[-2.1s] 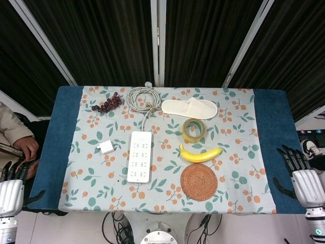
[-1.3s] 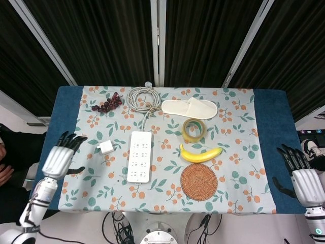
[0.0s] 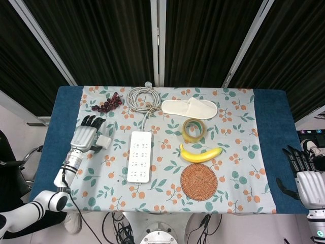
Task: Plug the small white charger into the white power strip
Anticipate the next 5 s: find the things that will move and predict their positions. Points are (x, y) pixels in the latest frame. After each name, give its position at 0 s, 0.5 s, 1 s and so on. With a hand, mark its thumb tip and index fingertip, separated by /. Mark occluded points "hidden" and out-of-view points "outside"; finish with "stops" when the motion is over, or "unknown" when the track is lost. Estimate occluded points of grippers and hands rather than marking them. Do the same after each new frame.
small white charger: (104, 142) (104, 142) (104, 142) (105, 141) (106, 141) (106, 140) (106, 140) (110, 141) (109, 144) (106, 145) (97, 147)
left robot hand: (102, 147)/(105, 120) (102, 160)/(107, 137) (101, 161)/(106, 137) (104, 159)/(110, 136) (106, 155)/(111, 135) (108, 149)/(111, 134) (108, 146)/(110, 136) (113, 144)/(111, 137) (111, 147)/(109, 139) (107, 148)/(105, 141) (98, 150)/(96, 143)
right robot hand: (277, 178)/(283, 148) (279, 178)/(284, 149) (278, 179)/(283, 149) (280, 179)/(285, 150) (280, 179)/(286, 150) (281, 179)/(287, 150) (282, 179)/(288, 150) (282, 179)/(288, 150) (280, 179)/(286, 150) (281, 180)/(287, 150) (283, 180)/(290, 151)

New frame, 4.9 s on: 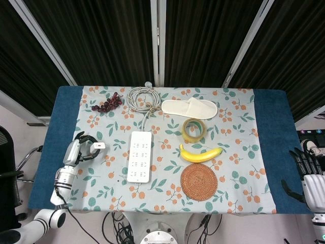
small white charger: (97, 147) (91, 148) (86, 151) (86, 150) (86, 150) (87, 149) (105, 146) (127, 149) (132, 151) stops
left robot hand: (99, 149)/(97, 143) (92, 151)/(90, 144) (85, 154)/(84, 147) (84, 154)/(84, 146) (86, 154)/(87, 145) (88, 153)/(88, 144) (105, 150)/(107, 142) (129, 154)/(134, 145) (133, 156)/(138, 147) stops

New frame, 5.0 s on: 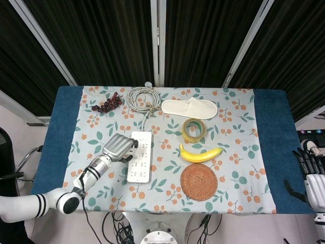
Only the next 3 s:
left robot hand: (132, 157)/(137, 147) (133, 156)/(138, 146) (133, 157)/(137, 148) (134, 158)/(138, 148) (133, 158)/(138, 148) (131, 162)/(138, 148) (104, 148)/(107, 125)

